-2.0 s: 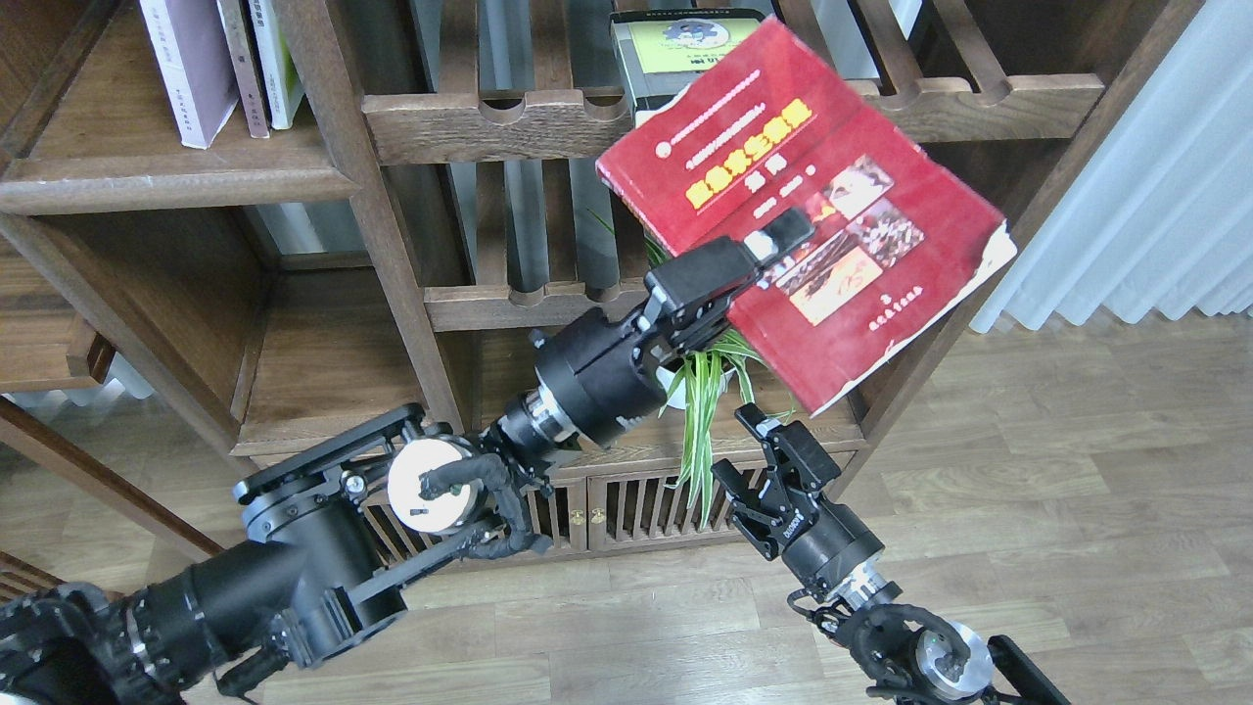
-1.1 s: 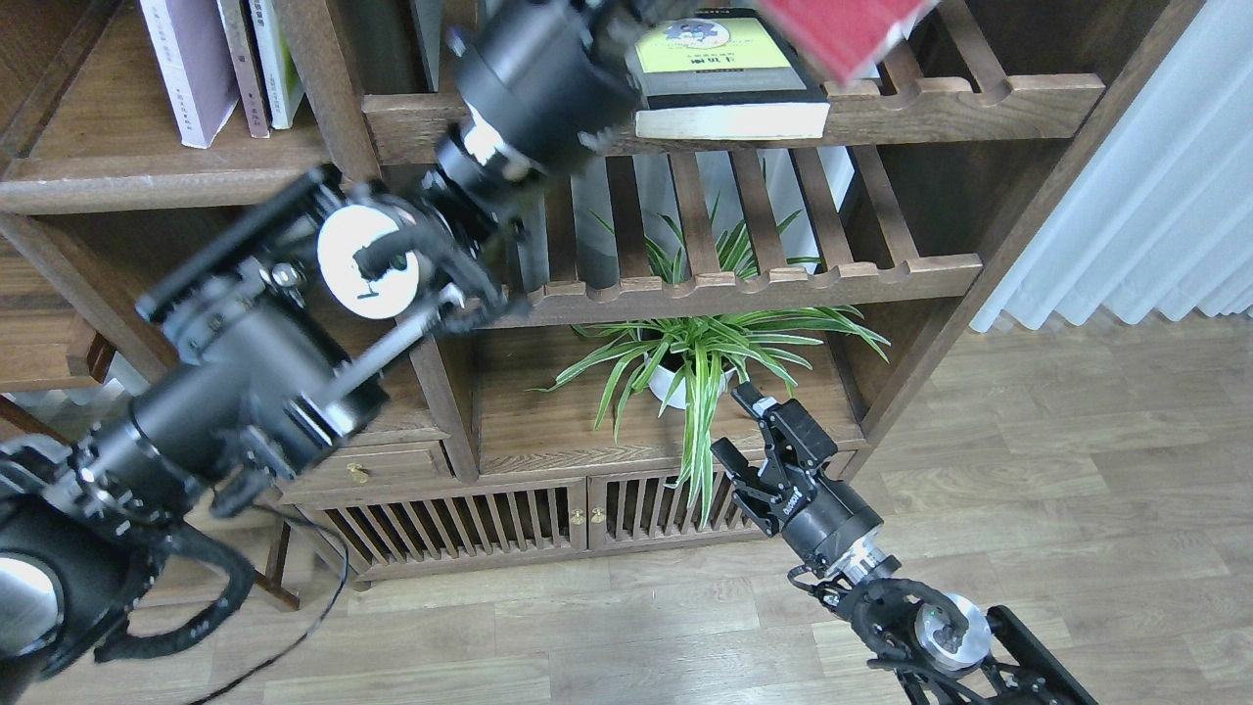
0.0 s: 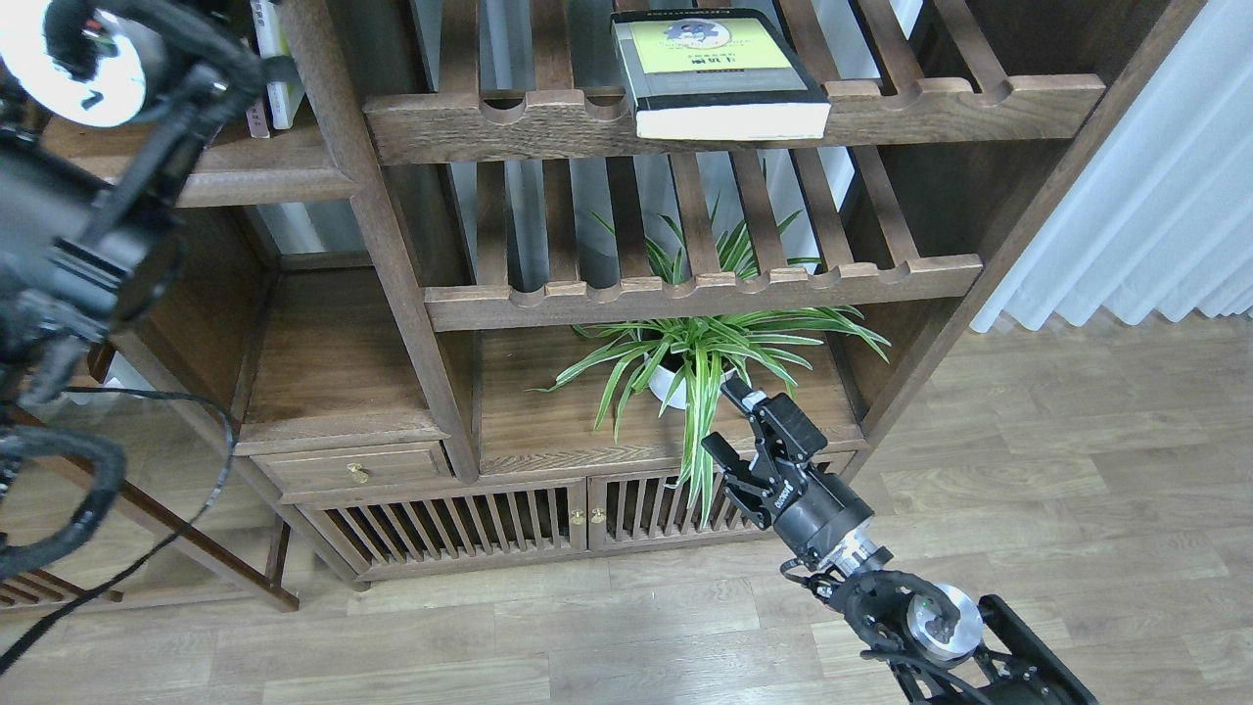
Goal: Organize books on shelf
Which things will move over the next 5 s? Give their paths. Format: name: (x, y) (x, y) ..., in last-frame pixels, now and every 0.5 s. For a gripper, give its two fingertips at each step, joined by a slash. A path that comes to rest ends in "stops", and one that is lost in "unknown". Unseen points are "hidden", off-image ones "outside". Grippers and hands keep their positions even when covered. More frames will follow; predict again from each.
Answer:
red book: hidden hidden hidden hidden hidden hidden hidden hidden hidden (31, 9) (74, 16)
robot's right gripper: (744, 391)/(681, 428) (734, 393)/(671, 432) (727, 400)/(665, 440) (724, 414)/(663, 457) (725, 420)/(664, 464) (725, 419)/(664, 463) (722, 422)/(661, 467) (721, 420)/(661, 466) (713, 422)/(653, 470) (695, 424)/(637, 476) (678, 442)/(620, 497)

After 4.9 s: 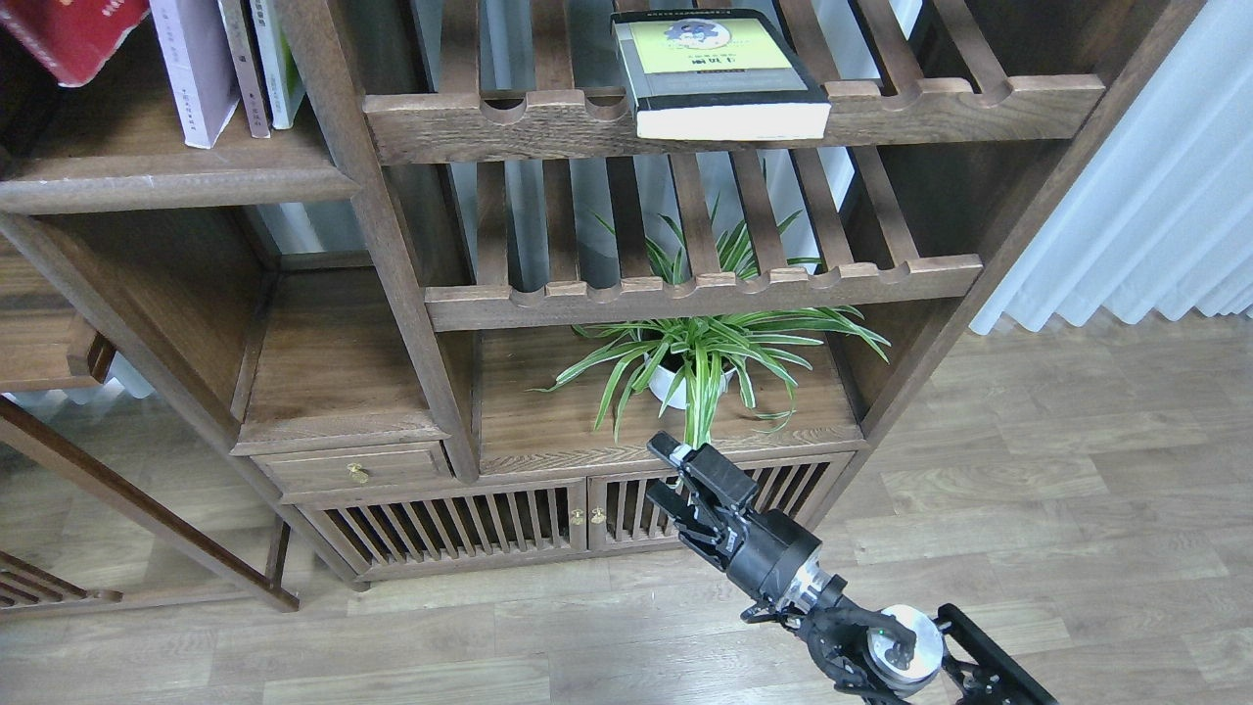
red book: (71, 16) (90, 20) (108, 36) (127, 52) (135, 58) (146, 59) (158, 62) (163, 63) hidden hidden (163, 63)
robot's left gripper: outside outside outside outside/(154, 42) outside outside outside outside outside outside (376, 83)/(484, 159)
robot's right gripper: (679, 438)/(621, 493) (669, 452)/(613, 509) (669, 445)/(612, 502) (670, 445)/(612, 502) (670, 446)/(613, 504) (673, 444)/(616, 501) (679, 439)/(621, 494) (689, 408)/(626, 463) (706, 344)/(634, 404) (722, 270)/(645, 336) (762, 187)/(683, 239)

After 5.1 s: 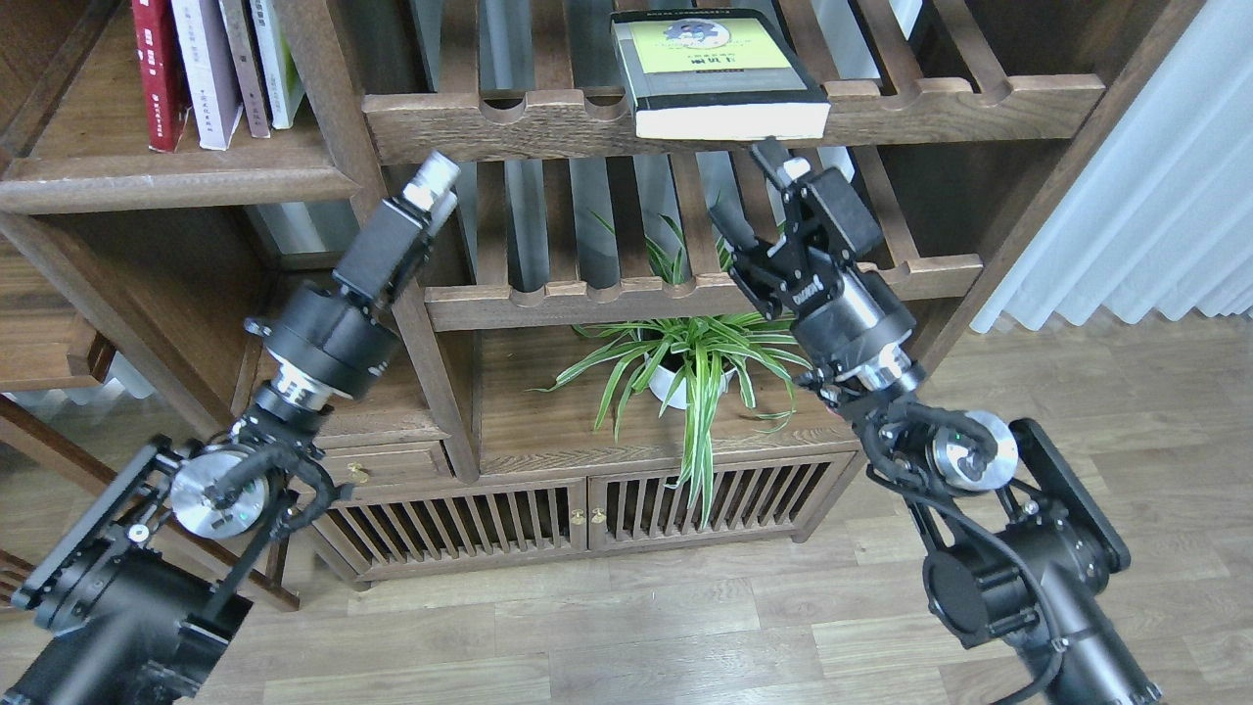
black and green book: (718, 74) (718, 74) (718, 74) (721, 73) (753, 65) (846, 60) (973, 94) (977, 151) (881, 229) (825, 273) (780, 299)
robot's left gripper: (406, 130)/(506, 204) (444, 183)/(536, 255) (475, 183)/(568, 254) (480, 184)/(572, 256) (484, 185)/(575, 256) (484, 177)/(575, 246) (486, 133)/(581, 206) (542, 125)/(635, 200) (593, 118)/(681, 197) (645, 170)/(725, 252) (683, 249)/(749, 334)
robot's right gripper: (769, 156)/(687, 203) (738, 115)/(660, 159) (728, 82)/(660, 114) (720, 80)/(691, 90) (723, 91)/(711, 94) (841, 86)/(829, 88) (988, 125)/(976, 128) (968, 188)/(956, 191) (870, 294)/(858, 298) (831, 316)/(823, 320) (787, 337)/(779, 341)

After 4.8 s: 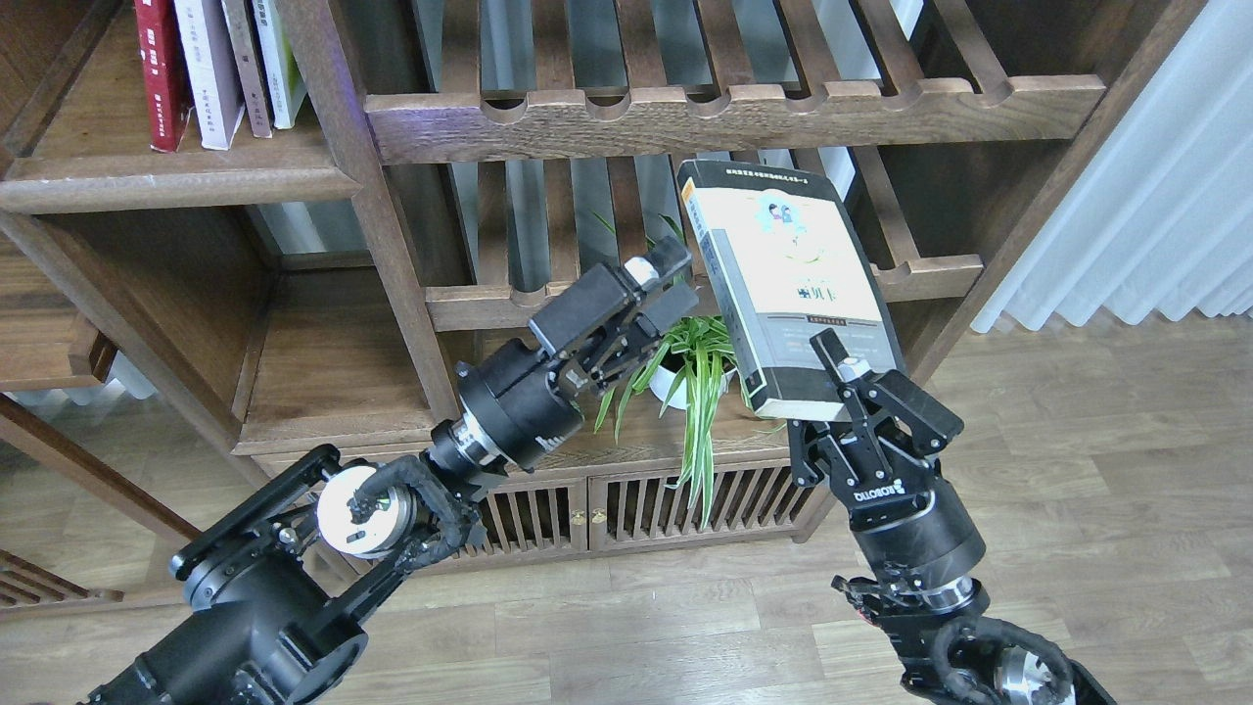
black and green book: (791, 290) (758, 320) (723, 351) (700, 369) (695, 375) (691, 376) (687, 349) (702, 311) (763, 215) (791, 45) (807, 12)
robot's left gripper: (671, 235)/(741, 320) (672, 271)/(732, 357) (659, 306)/(708, 388) (674, 345)/(694, 377) (675, 387)/(678, 391) (665, 389)/(668, 393) (678, 379)/(681, 383) (724, 320)/(726, 323) (727, 215)/(730, 218) (734, 21)/(738, 24) outside
robot's right gripper: (794, 332)/(786, 336) (754, 369)/(745, 374) (721, 395)/(711, 402) (702, 414)/(692, 422) (699, 416)/(678, 431) (740, 404)/(677, 447) (802, 375)/(736, 407) (778, 419)/(715, 451) (764, 429)/(703, 464) (756, 430)/(695, 467) (748, 426)/(687, 465)

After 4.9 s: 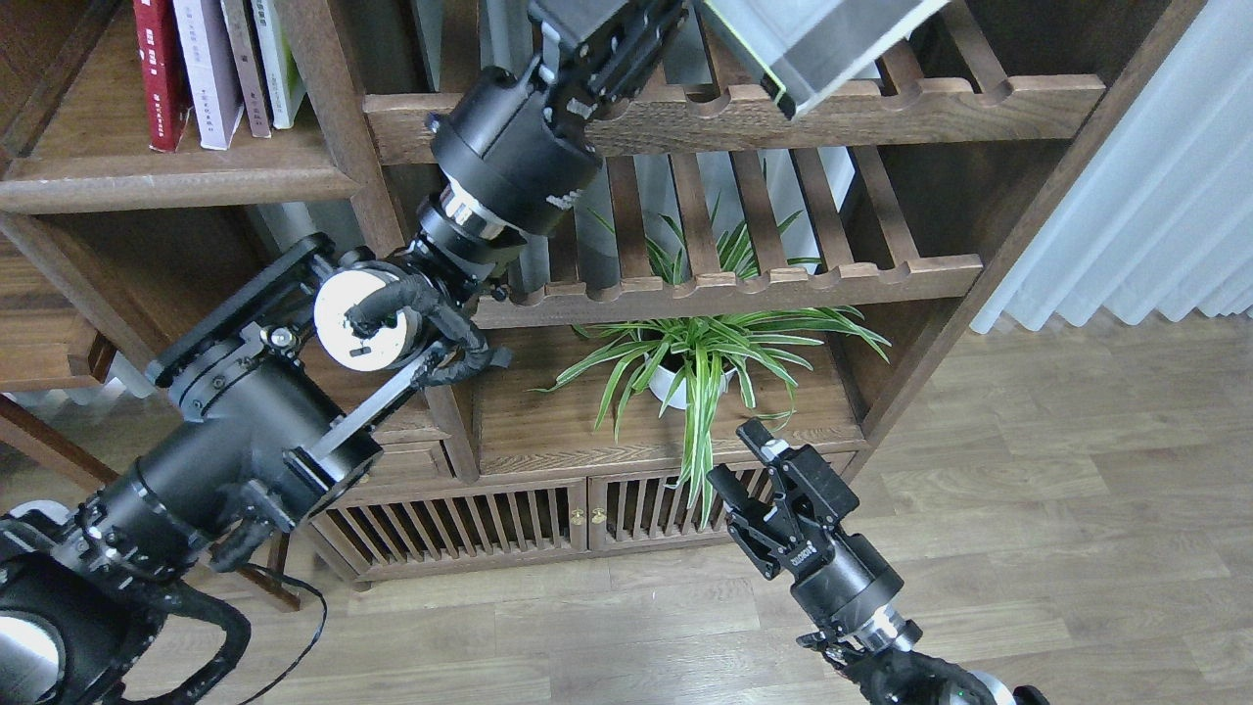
robot's right gripper: (750, 428)/(689, 466) (745, 412)/(684, 451) (742, 402)/(681, 443) (728, 398)/(667, 441) (721, 396)/(660, 440) (712, 396)/(651, 442) stops

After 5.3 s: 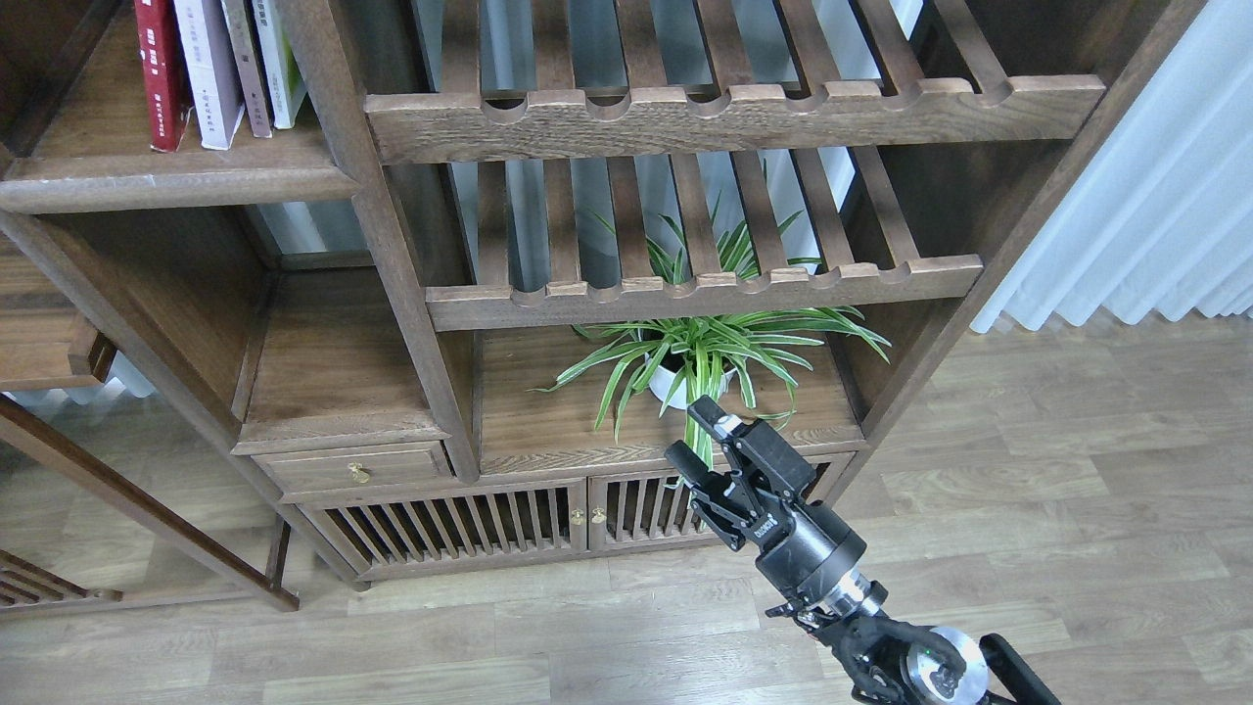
black and green book: hidden hidden hidden (47, 15) (71, 26) (87, 30) (94, 31) (93, 50) (90, 63) (92, 67) (106, 67)

